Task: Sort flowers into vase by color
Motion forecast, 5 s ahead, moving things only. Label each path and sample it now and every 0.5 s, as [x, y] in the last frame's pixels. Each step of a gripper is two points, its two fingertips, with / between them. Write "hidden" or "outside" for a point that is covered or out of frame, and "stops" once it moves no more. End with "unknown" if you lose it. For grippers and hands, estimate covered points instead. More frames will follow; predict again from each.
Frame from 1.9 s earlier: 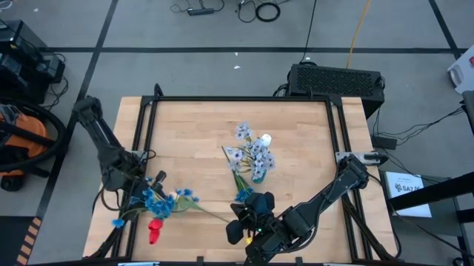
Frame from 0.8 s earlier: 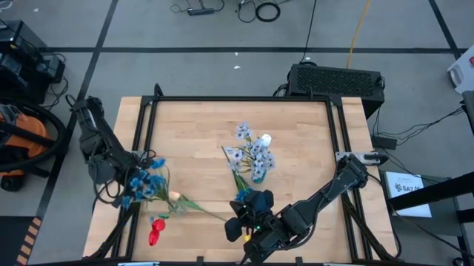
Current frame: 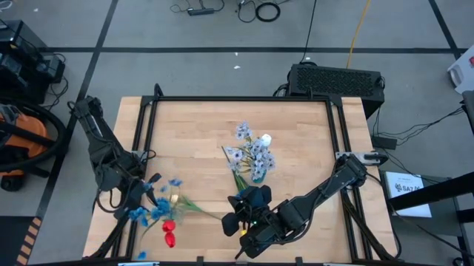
blue flower bunch: [156, 211] [157, 212] [165, 203] [161, 214] [157, 221] stops
robot's left gripper: [161, 210]/[155, 216] [159, 212]/[157, 213] [160, 207]/[159, 209] [160, 208]/[159, 209] [158, 212]/[157, 212] [154, 214]/[153, 215] [156, 212]/[155, 213] [159, 209]/[159, 210] [161, 207]/[156, 213] [158, 203]/[153, 209] [149, 197]/[143, 202]
robot's right gripper: [229, 197]/[229, 197] [229, 197]/[229, 197] [228, 195]/[228, 195] [227, 195]/[227, 195] [227, 192]/[227, 192] [225, 187]/[225, 187] stops

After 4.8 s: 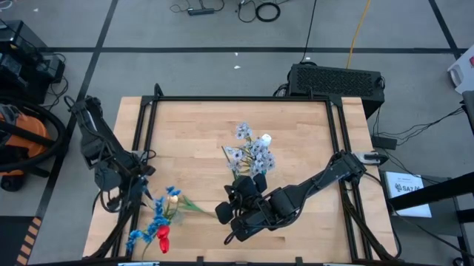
peach tulip: [190, 205] [190, 205] [190, 205] [190, 205] [190, 205] [190, 205] [191, 205] [190, 205] [206, 194] [226, 181] [236, 176]
robot's left gripper: [153, 200]/[147, 205] [146, 181]/[142, 186] [155, 161]/[152, 167] [154, 146]/[154, 148] [154, 147]/[154, 147] [154, 147]/[153, 147] [154, 147]/[154, 148] [154, 147]/[154, 148] [154, 148]/[154, 148] [154, 146]/[154, 146] [162, 148]/[162, 148]
robot's right gripper: [225, 186]/[225, 186] [224, 185]/[224, 185] [216, 205]/[216, 205] [210, 221]/[210, 221] [204, 232]/[204, 232] [200, 217]/[201, 216] [204, 219]/[208, 212] [207, 216]/[208, 213] [204, 208]/[204, 208] [223, 195]/[223, 195] [255, 193]/[255, 193]

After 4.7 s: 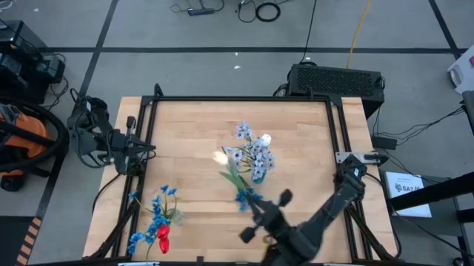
peach tulip: [234, 176] [238, 175] [231, 175] [192, 181] [205, 195] [250, 181] [281, 165] [291, 152] [301, 148] [311, 143] [313, 142]
robot's left gripper: [156, 148]/[156, 148] [164, 147]/[164, 147] [183, 156]/[183, 156] [188, 161]/[188, 161] [205, 165]/[205, 165] [221, 157]/[221, 157] [223, 149]/[223, 149] [230, 152]/[229, 159] [242, 151]/[242, 162] [251, 164]/[250, 175] [253, 159]/[253, 170]
robot's right gripper: [245, 193]/[245, 193] [258, 190]/[258, 190] [243, 197]/[243, 197] [208, 197]/[208, 197] [216, 217]/[216, 217] [252, 220]/[252, 220] [292, 173]/[292, 173] [297, 165]/[297, 165] [309, 155]/[309, 155] stops

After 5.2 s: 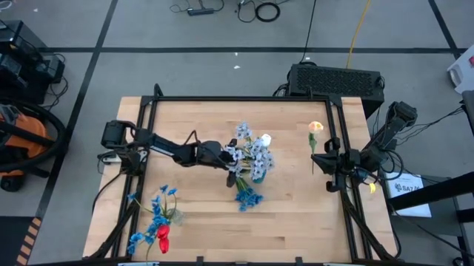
peach tulip: [313, 142] [313, 141] [313, 140] [312, 140] [311, 140] [310, 139] [310, 140] [310, 140] [309, 142] [307, 148] [303, 158]
robot's left gripper: [253, 160]/[253, 171] [256, 158]/[256, 169] [249, 159]/[249, 170] [240, 150]/[240, 161] [228, 166]/[225, 176] [233, 169]/[230, 180] [224, 173]/[221, 183] [243, 173]/[242, 185] [256, 168]/[256, 180] [256, 164]/[257, 176] [259, 159]/[261, 170]
robot's right gripper: [312, 156]/[312, 156] [312, 156]/[312, 156] [312, 156]/[312, 156] [310, 156]/[310, 156] [310, 156]/[310, 156] [310, 155]/[310, 155] [310, 155]/[310, 155] [310, 156]/[310, 156] [309, 157]/[309, 157] [308, 161]/[308, 161] [305, 167]/[305, 167]

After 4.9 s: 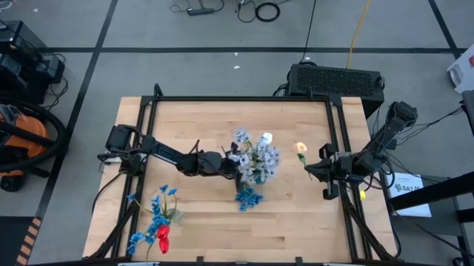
peach tulip: [303, 158] [302, 158] [301, 158] [299, 156] [293, 159] [287, 158] [280, 163] [284, 163] [269, 170] [263, 165] [257, 166]
pale lavender flower bunch: [255, 156] [256, 155] [257, 155] [258, 152] [256, 151] [256, 151] [255, 151] [254, 149] stops
robot's left gripper: [259, 158]/[261, 170] [258, 162]/[260, 174] [263, 164]/[264, 176] [265, 158]/[268, 170] [265, 157]/[267, 168] [265, 156]/[268, 168] [266, 159]/[267, 166] [267, 160]/[268, 163] stops
robot's right gripper: [305, 167]/[305, 167] [303, 168]/[303, 168] [303, 168]/[303, 168] [303, 167]/[303, 167] [298, 169]/[298, 169] [292, 167]/[292, 167] [284, 171]/[284, 171] [282, 168]/[282, 168] [268, 168]/[268, 168] [263, 165]/[263, 165] [262, 166]/[262, 166]

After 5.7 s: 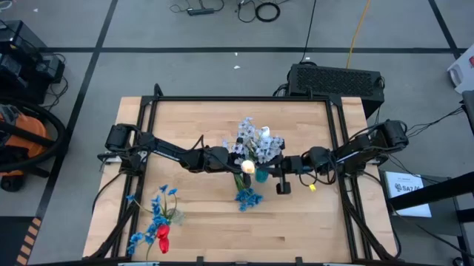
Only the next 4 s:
peach tulip: [253, 168] [253, 166] [255, 169] [257, 168] [257, 166] [260, 167] [264, 167] stops
robot's right gripper: [258, 167]/[258, 167] [256, 167]/[256, 167] [261, 167]/[261, 167] [264, 167]/[264, 167] [263, 170]/[263, 170] [263, 172]/[262, 169] [265, 173]/[264, 166] [274, 166]/[274, 160] [279, 164]/[280, 158]

